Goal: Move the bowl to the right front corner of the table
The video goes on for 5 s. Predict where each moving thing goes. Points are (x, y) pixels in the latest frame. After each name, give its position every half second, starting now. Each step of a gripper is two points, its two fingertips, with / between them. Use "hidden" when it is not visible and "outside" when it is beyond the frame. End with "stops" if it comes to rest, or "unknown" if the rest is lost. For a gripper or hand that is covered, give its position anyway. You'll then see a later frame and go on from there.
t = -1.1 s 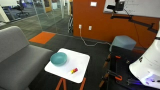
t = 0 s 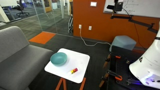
teal bowl: (59, 59) (59, 59) (59, 59) (59, 59) (59, 59) (59, 60) (60, 60) (62, 56) (71, 54) (78, 54) (78, 56)
gripper: (115, 11)/(117, 11) (90, 28)/(83, 30) (78, 45)/(70, 47) (71, 52)/(63, 54) (70, 57)/(62, 59) (68, 60)/(66, 61) (67, 59)/(67, 59) (71, 55)/(70, 55) (82, 53)/(82, 53) (86, 55)/(85, 55) (86, 57)/(86, 57)

